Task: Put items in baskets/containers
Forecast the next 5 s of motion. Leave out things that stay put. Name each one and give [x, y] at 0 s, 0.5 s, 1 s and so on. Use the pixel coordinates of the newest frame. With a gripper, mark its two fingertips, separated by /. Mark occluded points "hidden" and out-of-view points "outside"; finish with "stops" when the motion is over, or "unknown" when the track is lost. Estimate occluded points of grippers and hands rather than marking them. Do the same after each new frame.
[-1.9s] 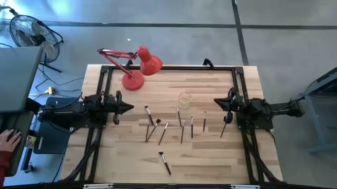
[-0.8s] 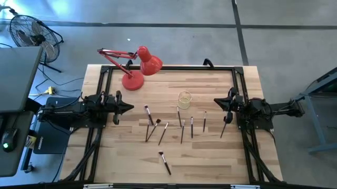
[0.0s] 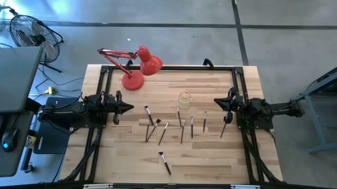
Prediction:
robot's left gripper: [134, 108]/[134, 108] [134, 108]/[134, 108] [134, 107]/[134, 107] [134, 103]/[134, 103] [133, 95]/[133, 95] [140, 100]/[140, 100] [141, 104]/[141, 104] [137, 113]/[137, 113] [136, 115]/[137, 115] [141, 109]/[145, 108] [146, 108]/[149, 107]

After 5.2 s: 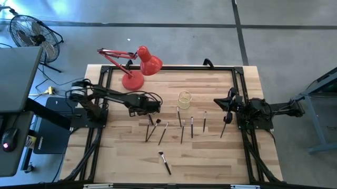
thick black makeup brush: [149, 115] [149, 115] [151, 115] [154, 114] [156, 112] [161, 108] [173, 101] [185, 94] [183, 92] [183, 95] [182, 97]
thin black makeup brush: [147, 131] [146, 131] [140, 132] [133, 133] [128, 134] stops
robot's left gripper: [146, 111]/[150, 110] [147, 113]/[150, 112] [148, 113]/[149, 113] [156, 108]/[157, 108] [157, 104]/[158, 105] [166, 103]/[167, 104] [178, 99]/[179, 101] [186, 91]/[187, 92] [184, 89]/[185, 90] [184, 92]/[185, 94] [183, 93]/[185, 94]
robot's right gripper: [214, 100]/[214, 100] [213, 101]/[213, 101] [213, 101]/[213, 101] [213, 101]/[213, 101] [212, 107]/[212, 107] [218, 117]/[218, 117] [215, 124]/[215, 124] [213, 125]/[213, 125] stops

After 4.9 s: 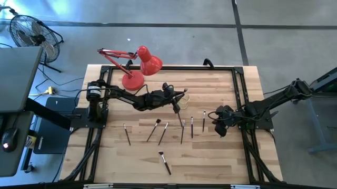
robot's left gripper: [184, 93]/[185, 94] [183, 94]/[184, 96] [183, 90]/[186, 95] [187, 93]/[189, 99] [181, 108]/[185, 112] [161, 128]/[165, 130] [150, 136]/[150, 136] [140, 128]/[140, 128] stops
robot's right gripper: [212, 123]/[212, 123] [212, 122]/[212, 122] [211, 120]/[211, 120] [211, 118]/[211, 118] [211, 117]/[211, 117] [210, 119]/[210, 119] [206, 120]/[206, 120] [196, 124]/[196, 124] [192, 120]/[193, 120] [192, 121]/[195, 120] [194, 121]/[195, 121]

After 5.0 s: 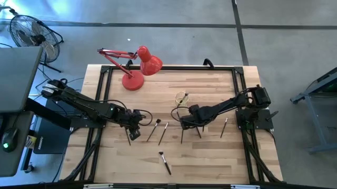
dark blue makeup brush: [197, 128] [196, 128] [194, 121] [193, 113] [197, 115] [199, 116] [198, 117] [196, 117] [194, 119] [187, 123] [184, 115]
thin black makeup brush: [180, 117] [180, 117] [180, 117] [180, 117] [180, 117] [180, 117] [180, 117] [180, 117] [178, 117] [169, 119] [166, 119]
thin black makeup brush: [183, 132] [183, 132] [183, 132] [183, 132] [183, 132] [183, 132] [183, 132] [183, 132] [182, 135] [181, 150] [180, 156]
small black makeup brush: [204, 121] [204, 121] hidden [204, 121] hidden hidden hidden hidden hidden hidden [212, 121]
robot's right gripper: [194, 121]/[195, 121] [194, 122]/[194, 121] [197, 114]/[197, 114] [199, 102]/[199, 102] [203, 118]/[203, 118] [200, 126]/[200, 126] [201, 116]/[204, 116] [201, 114]/[202, 114] [189, 127]/[189, 127] [185, 129]/[185, 129] [183, 118]/[183, 118]

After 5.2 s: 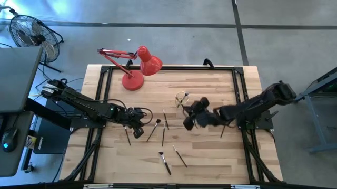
thin black makeup brush: [127, 134] [127, 134] [127, 134] [127, 134] [127, 134] [127, 134] [127, 134] [127, 134] [127, 134] [128, 135] [140, 134]
dark blue makeup brush: [183, 108] [180, 95] [178, 93] [179, 98] [180, 101] stops
robot's left gripper: [144, 125]/[144, 125] [144, 125]/[144, 125] [144, 126]/[144, 126] [144, 126]/[144, 126] [144, 126]/[144, 126] [144, 120]/[146, 122] [148, 119]/[150, 124] [133, 122]/[138, 124] [123, 133]/[129, 133] [126, 134]/[130, 135] [145, 135]/[145, 135]
robot's right gripper: [184, 107]/[184, 107] [181, 91]/[181, 91] [177, 94]/[177, 94] [177, 95]/[178, 94] [178, 93]/[179, 91] [186, 111]/[186, 110] [196, 123]/[196, 123] [197, 125]/[197, 125] [196, 126]/[196, 126] [192, 127]/[192, 127] [174, 132]/[174, 132]

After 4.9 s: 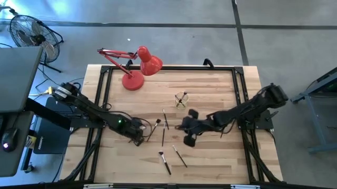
thin black makeup brush: [136, 134] [152, 132] [156, 131] [157, 131] [160, 130] [163, 129] [164, 128] [164, 128] [165, 128] stops
robot's left gripper: [139, 134]/[139, 135] [153, 140]/[153, 140] [155, 138]/[155, 138] [155, 137]/[155, 137] [158, 132]/[158, 132] [160, 131]/[160, 131] [162, 129]/[162, 129] [163, 129]/[163, 129] [164, 129]/[164, 129] [164, 128]/[164, 128] [160, 129]/[160, 129]
robot's right gripper: [178, 129]/[178, 129] [169, 128]/[169, 128] [172, 130]/[172, 130] [178, 133]/[178, 132] [172, 132]/[174, 130] [169, 127]/[172, 126] [168, 124]/[170, 124] [168, 121]/[170, 121] [169, 120]/[169, 120] [168, 122]/[168, 121] [171, 116]/[171, 116]

